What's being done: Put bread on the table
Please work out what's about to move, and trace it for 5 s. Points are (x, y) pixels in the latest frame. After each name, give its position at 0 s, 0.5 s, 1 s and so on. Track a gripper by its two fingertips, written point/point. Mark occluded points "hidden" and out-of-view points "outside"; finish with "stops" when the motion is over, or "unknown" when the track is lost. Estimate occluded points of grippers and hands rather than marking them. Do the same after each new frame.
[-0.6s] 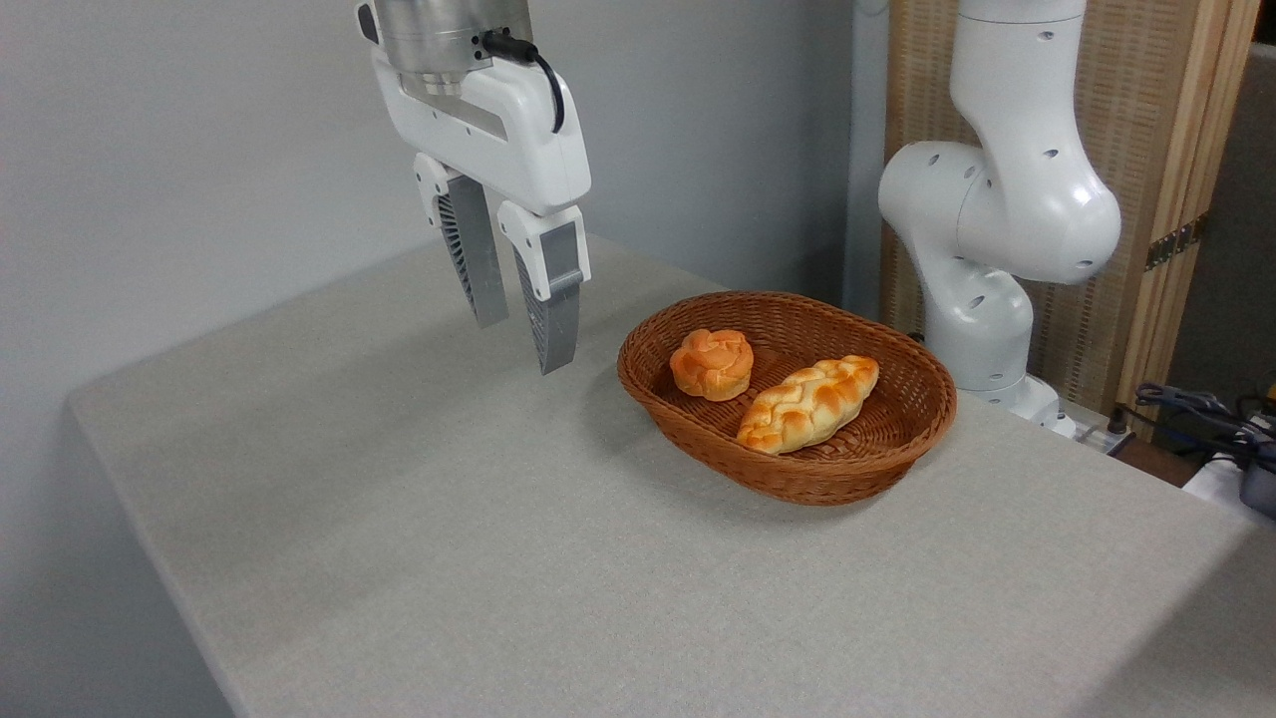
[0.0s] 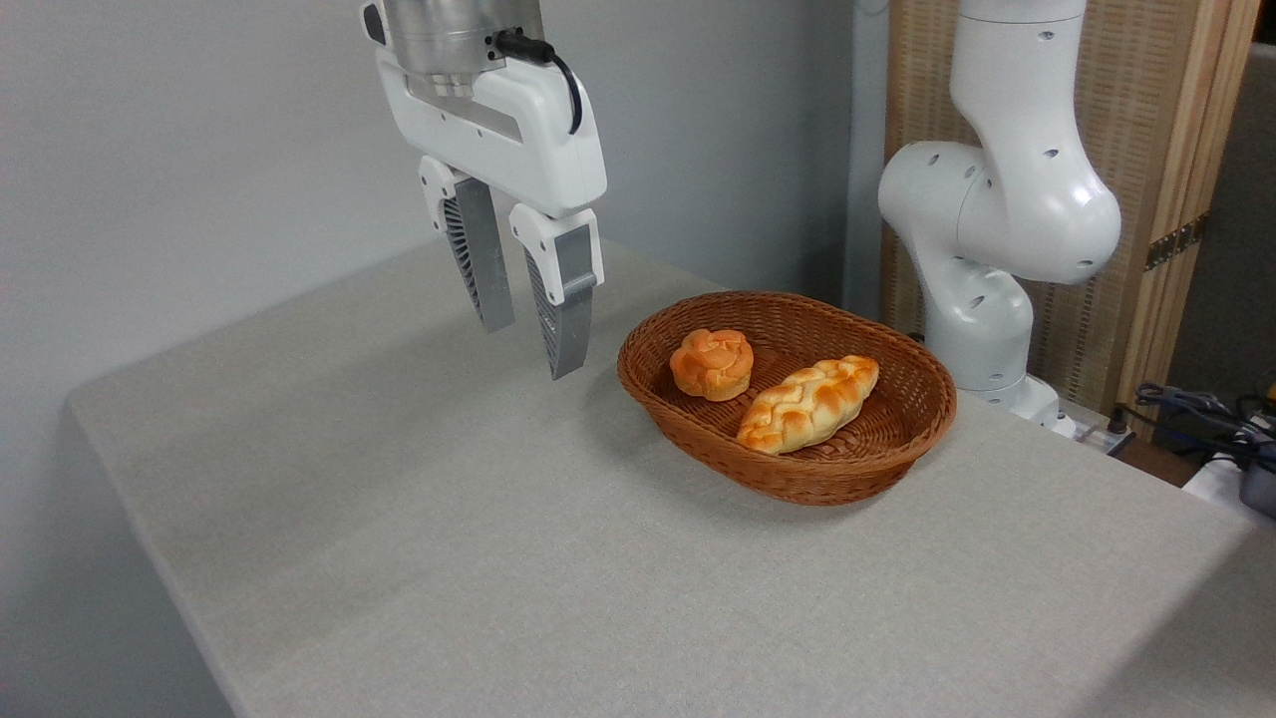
round orange bread roll: (712, 365) (712, 365) (712, 365) (712, 365) (712, 365) (712, 365) (712, 367) (709, 357) (674, 363) (604, 413) (534, 463)
robot gripper: (568, 373)/(500, 327) (623, 367)/(566, 324) (679, 361)/(631, 320) (734, 355)/(696, 317) (722, 365)/(697, 331) (714, 375)/(701, 341) (712, 382)/(704, 351) (704, 368)/(700, 345) (670, 371)/(665, 351) (602, 421)/(594, 400) (534, 471)/(523, 449)

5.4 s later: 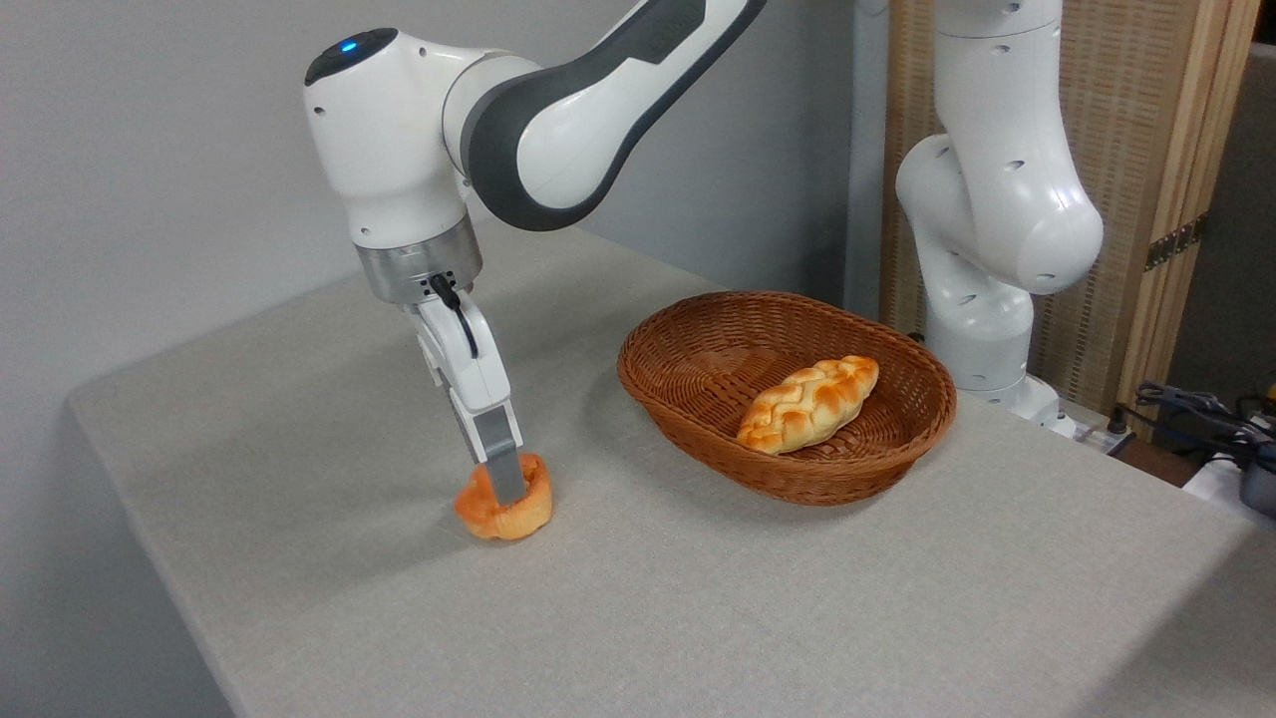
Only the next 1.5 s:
robot gripper: (510, 499)/(484, 459) (500, 479)/(457, 433) (550, 397)/(476, 353) (545, 379)/(472, 336)

